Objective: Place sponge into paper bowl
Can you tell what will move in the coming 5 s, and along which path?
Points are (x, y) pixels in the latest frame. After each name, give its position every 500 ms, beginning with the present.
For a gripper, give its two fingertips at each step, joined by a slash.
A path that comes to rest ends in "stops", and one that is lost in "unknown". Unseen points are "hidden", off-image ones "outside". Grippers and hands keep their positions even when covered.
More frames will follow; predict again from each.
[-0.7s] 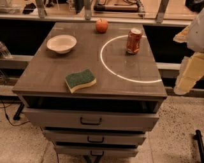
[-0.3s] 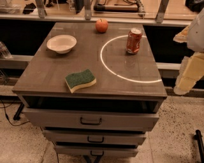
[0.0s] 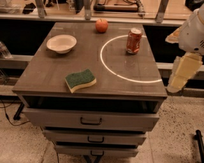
green and yellow sponge: (81, 81) (81, 81) (81, 81) (81, 81) (81, 81) (81, 81) (81, 81) (81, 81) (82, 75) (83, 70) (79, 72)
robot gripper: (166, 40)/(171, 90) (139, 46)/(146, 88) (124, 50)/(132, 89) (115, 53)/(123, 91) (106, 55)/(114, 93) (94, 55)/(101, 92) (87, 59)/(94, 92) (83, 65)/(88, 90) (85, 64)/(88, 82) (87, 60)/(89, 77) (82, 63)/(85, 79)

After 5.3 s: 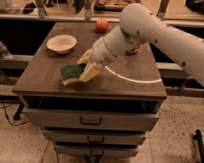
green and yellow sponge: (75, 74) (64, 61) (53, 36) (53, 35) (58, 32) (63, 31) (64, 33) (63, 37) (62, 41) (64, 43) (64, 43)
robot gripper: (78, 64)/(81, 80) (66, 51)/(70, 66) (55, 27)/(60, 42) (55, 26)/(60, 42) (60, 23)/(64, 38) (66, 22)/(69, 37) (66, 21)/(69, 38) (63, 20)/(67, 41) (60, 20)/(64, 44) (61, 12)/(67, 49) (75, 5)/(79, 33)

